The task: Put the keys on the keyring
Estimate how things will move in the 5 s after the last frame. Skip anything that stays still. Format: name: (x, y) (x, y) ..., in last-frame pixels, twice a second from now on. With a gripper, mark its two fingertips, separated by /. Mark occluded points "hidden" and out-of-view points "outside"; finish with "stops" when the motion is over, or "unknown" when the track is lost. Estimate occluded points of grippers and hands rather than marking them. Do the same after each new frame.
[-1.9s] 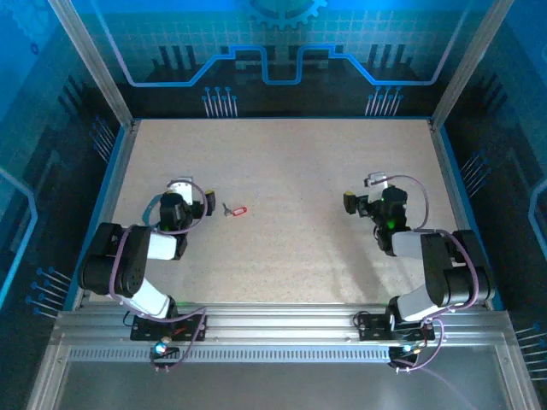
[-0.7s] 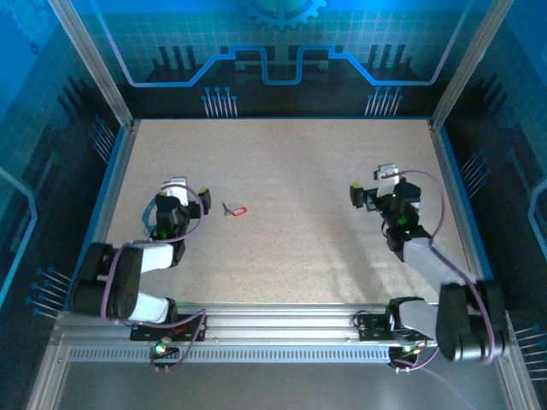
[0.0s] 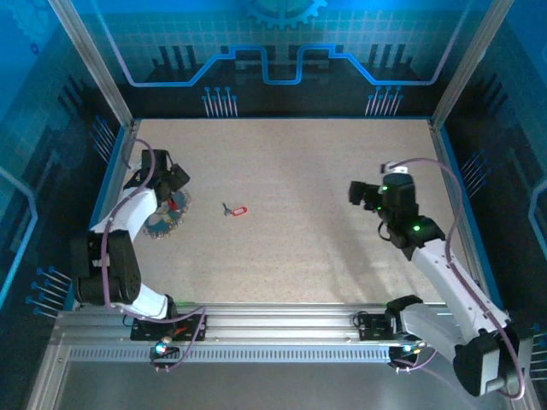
large metal keyring with small rings and tagged keys: (166, 214) (166, 214) (197, 220) (218, 251) stops
key with red tag: (234, 210) (234, 210) (234, 210) (246, 225) hidden hidden hidden (246, 225) (246, 225) (246, 225) hidden
robot's left gripper: (155, 197)/(178, 177) (171, 210)/(189, 189) (207, 217)/(229, 200) (208, 257)/(233, 241) (183, 238)/(208, 221) (179, 232)/(207, 221) (174, 228)/(203, 219) stops
robot's right gripper: (359, 184)/(391, 189) (316, 201)/(347, 197) (308, 209)/(336, 203) (291, 214)/(306, 207) (245, 251)/(247, 237) (244, 247)/(244, 235) (239, 259)/(238, 249) (249, 263)/(249, 253) (241, 261)/(242, 252) (236, 259)/(238, 250) (237, 247)/(240, 242)

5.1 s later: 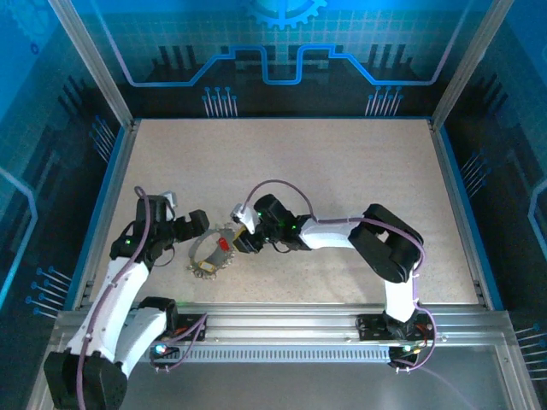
large metal keyring with small rings and tagged keys: (214, 252) (214, 252) (214, 252) (214, 253) (213, 253) (211, 254) (214, 254) (232, 242) (249, 230) (251, 235) (249, 241)
robot's left gripper: (174, 229)/(202, 219) (167, 239)/(194, 224) (166, 239)/(192, 223) (167, 239)/(193, 223) (168, 239)/(194, 223) (168, 239)/(194, 223) (171, 230)/(196, 215) (197, 202)/(215, 200) (232, 222)/(236, 235) (245, 236)/(246, 245) (244, 233)/(246, 243)
robot's right gripper: (233, 243)/(237, 238) (236, 244)/(241, 241) (233, 251)/(239, 246) (232, 251)/(238, 248) (233, 251)/(236, 248) (232, 252)/(235, 251) (236, 251)/(236, 251) (245, 227)/(245, 226) (255, 219)/(255, 218) (253, 224)/(253, 224) (250, 231)/(250, 231)

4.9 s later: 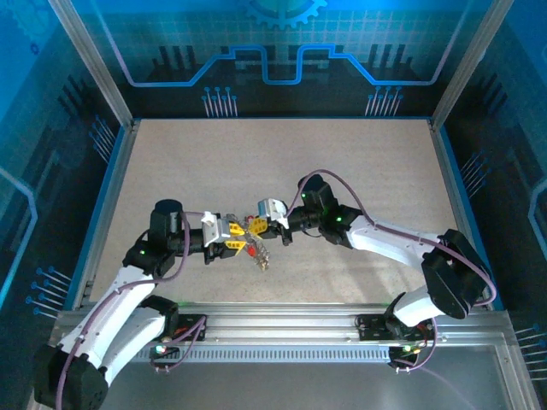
large metal keyring with small rings and tagged keys: (250, 242) (249, 240) (250, 246) (250, 251) (255, 255) (254, 255) (251, 256) (248, 257) (255, 258) stops
robot's left gripper: (244, 233)/(245, 243) (243, 232)/(245, 244) (242, 231)/(244, 240) (244, 234)/(245, 241) (243, 240)/(244, 244) (244, 242)/(244, 243) (245, 245)/(246, 245) (248, 244)/(248, 244) stops
robot's right gripper: (250, 231)/(250, 230) (249, 232)/(249, 232) (247, 234)/(247, 234) (249, 238)/(249, 238) (247, 241)/(247, 241) (246, 242)/(246, 241) (255, 243)/(254, 239) (259, 248)/(259, 244) (259, 243)/(258, 235) (256, 241)/(256, 232) (253, 241)/(253, 231)

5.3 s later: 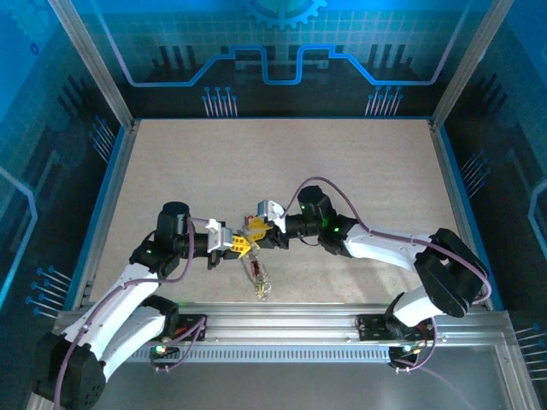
large metal keyring with small rings and tagged keys: (255, 263) (252, 261) (251, 253) (251, 256) (250, 257) (248, 255) (248, 252) (251, 250) (254, 247) (259, 244) (262, 250)
robot's right gripper: (249, 237)/(250, 227) (263, 235)/(264, 225) (264, 246)/(263, 236) (271, 249)/(271, 237) (263, 258)/(262, 247) (257, 251)/(257, 243) (254, 249)/(254, 248) (257, 246)/(257, 245) (259, 249)/(259, 249) (261, 248)/(261, 248) (263, 247)/(263, 246)

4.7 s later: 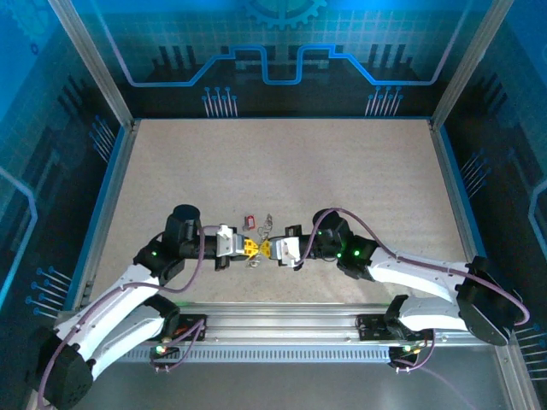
large metal keyring with small rings and tagged keys: (261, 243) (263, 255) (273, 246) (272, 248) (271, 249) (270, 250) (271, 249) (272, 247) stops
robot's left gripper: (258, 249)/(258, 250) (261, 241)/(261, 251) (267, 242)/(267, 249) (273, 244)/(273, 250) (271, 239)/(271, 246) (270, 241)/(270, 245) (270, 243)/(270, 243) (268, 241)/(268, 241) stops
robot's right gripper: (262, 248)/(262, 248) (266, 245)/(266, 244) (275, 243)/(275, 242) (276, 244)/(276, 243) (275, 243)/(275, 242) (275, 243)/(275, 242) (274, 243)/(274, 242) (280, 243)/(280, 234) (281, 242)/(282, 228) (279, 251)/(279, 237) (278, 251)/(277, 242)

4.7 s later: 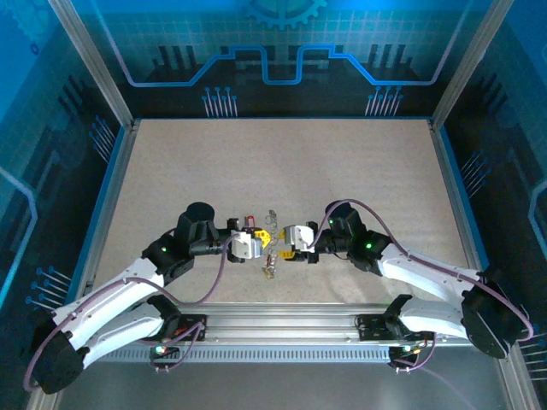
large metal keyring with small rings and tagged keys: (271, 244) (271, 244) (272, 244) (273, 242) (272, 242) (276, 242) (286, 240) (288, 240) (289, 243) (289, 248) (286, 250)
robot's left gripper: (269, 237)/(269, 237) (269, 237)/(269, 237) (269, 236)/(269, 237) (269, 237)/(269, 237) (271, 235)/(271, 235) (268, 224)/(271, 244) (241, 208)/(259, 226) (242, 214)/(258, 212) (246, 220)/(261, 218) (254, 223)/(265, 228) (274, 241)/(273, 253)
robot's right gripper: (279, 251)/(279, 238) (278, 251)/(277, 243) (280, 255)/(279, 247) (279, 240)/(280, 229) (275, 238)/(275, 231) (276, 235)/(276, 235) (286, 231)/(286, 230) (291, 233)/(291, 233) (291, 236)/(291, 235) (291, 241)/(291, 240) (288, 243)/(288, 242)

